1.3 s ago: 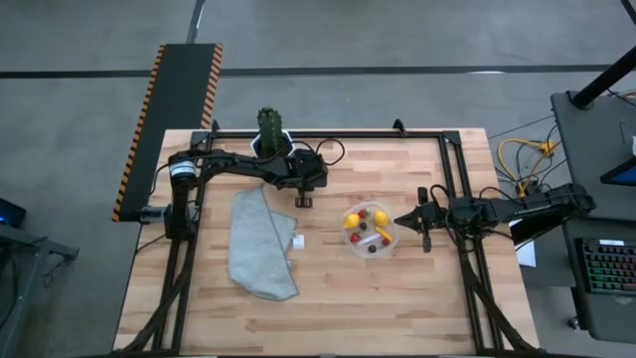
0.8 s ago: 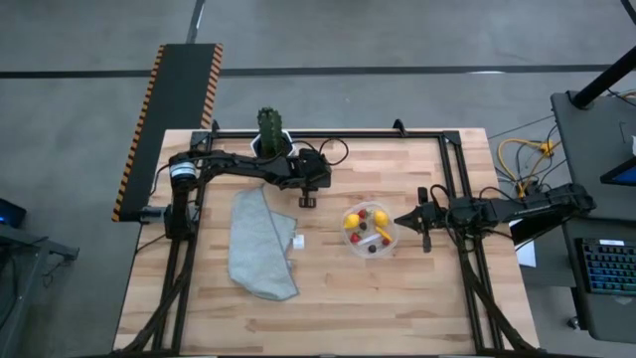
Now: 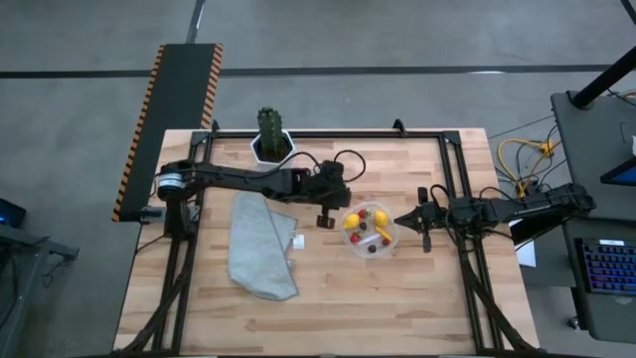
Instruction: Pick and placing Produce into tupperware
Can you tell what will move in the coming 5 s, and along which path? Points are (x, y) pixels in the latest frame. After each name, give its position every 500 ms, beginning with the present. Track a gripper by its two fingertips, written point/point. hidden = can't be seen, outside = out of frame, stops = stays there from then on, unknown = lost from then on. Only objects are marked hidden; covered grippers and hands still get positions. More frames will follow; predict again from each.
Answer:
green toy grapes: hidden (363, 231) (369, 239) (366, 243) stops
robot's left gripper: (347, 194)/(347, 194) (369, 223)/(369, 223) (376, 233)/(376, 233) (376, 236)/(376, 236) (377, 234)/(375, 241) (345, 211)/(345, 212) (241, 179)/(241, 179) (232, 184)/(232, 184) (232, 188)/(232, 188) (243, 221)/(243, 221) (248, 208)/(248, 208)
robot's right gripper: (394, 221)/(394, 221) (394, 221)/(394, 221) (394, 221)/(394, 221) (394, 221)/(394, 221) (394, 221)/(394, 221) (394, 221)/(394, 221) (397, 210)/(397, 210) (403, 191)/(403, 191) (400, 200)/(400, 200) stops

